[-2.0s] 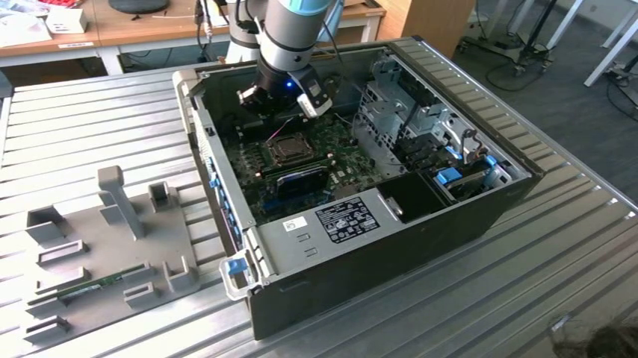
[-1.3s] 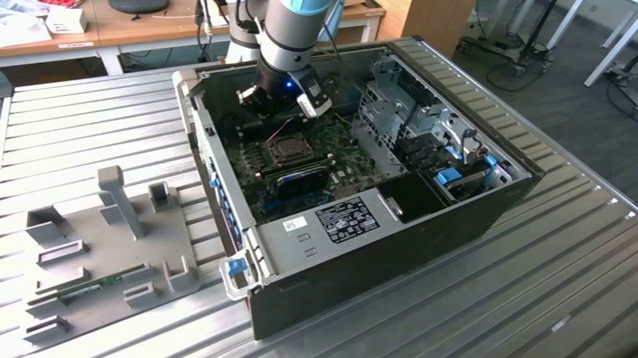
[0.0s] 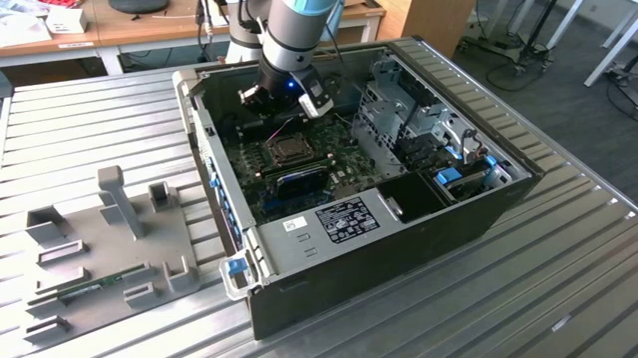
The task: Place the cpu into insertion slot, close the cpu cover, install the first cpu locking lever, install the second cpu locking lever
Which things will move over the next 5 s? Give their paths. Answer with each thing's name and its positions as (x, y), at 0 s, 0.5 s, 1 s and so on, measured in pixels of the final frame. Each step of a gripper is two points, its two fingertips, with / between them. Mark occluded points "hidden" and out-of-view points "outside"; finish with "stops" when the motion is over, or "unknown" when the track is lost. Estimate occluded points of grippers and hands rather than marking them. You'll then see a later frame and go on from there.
gripper: (269, 123)/(268, 123) (273, 122)/(273, 122) (279, 121)/(279, 121) (282, 121)/(281, 121) (283, 122)/(282, 122) stops

